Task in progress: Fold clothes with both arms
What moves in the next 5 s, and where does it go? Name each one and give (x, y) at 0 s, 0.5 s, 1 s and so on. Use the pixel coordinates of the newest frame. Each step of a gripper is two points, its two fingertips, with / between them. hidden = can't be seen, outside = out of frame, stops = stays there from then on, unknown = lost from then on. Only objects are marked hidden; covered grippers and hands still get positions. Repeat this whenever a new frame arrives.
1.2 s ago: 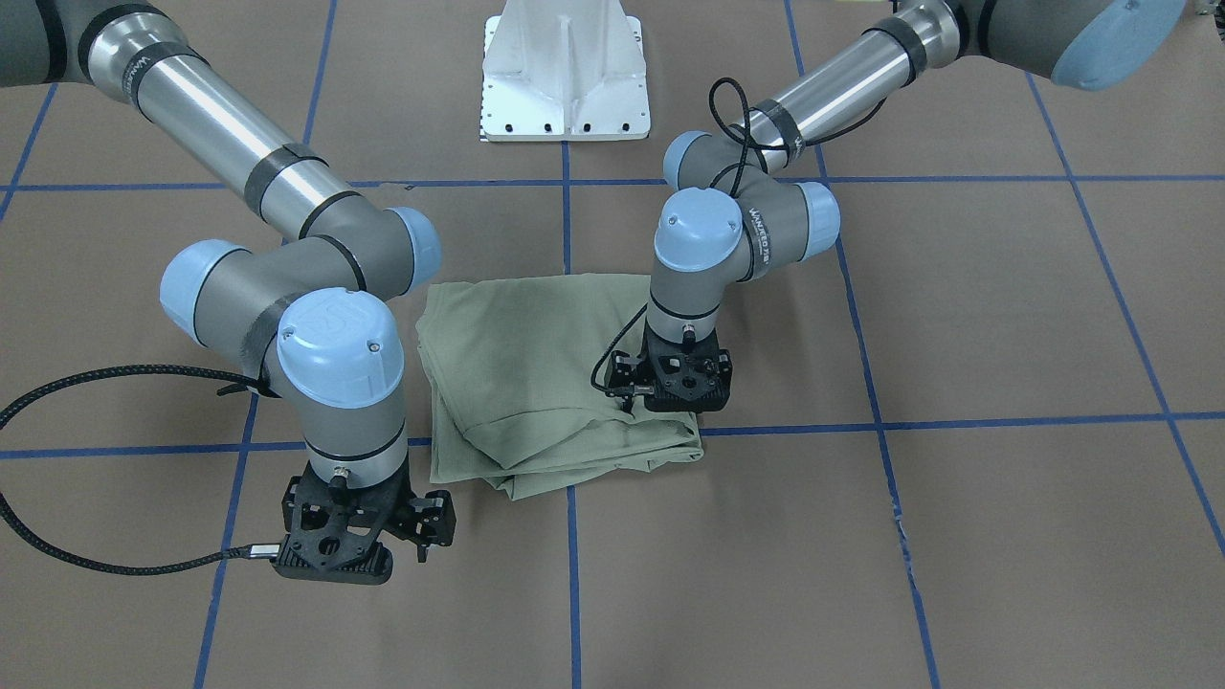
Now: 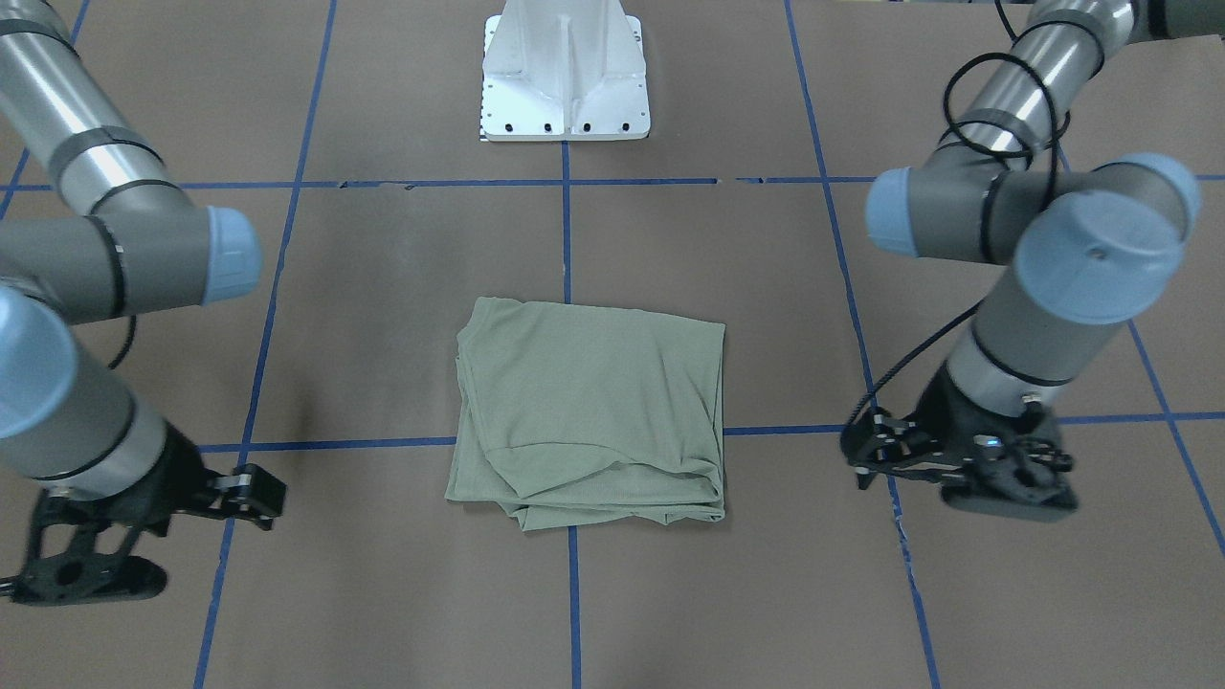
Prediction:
robot's left gripper: (940, 497)/(852, 485) outside/(1188, 419) outside outside outside outside outside stops
robot's right gripper: (274, 521)/(179, 527) outside outside outside outside outside stops

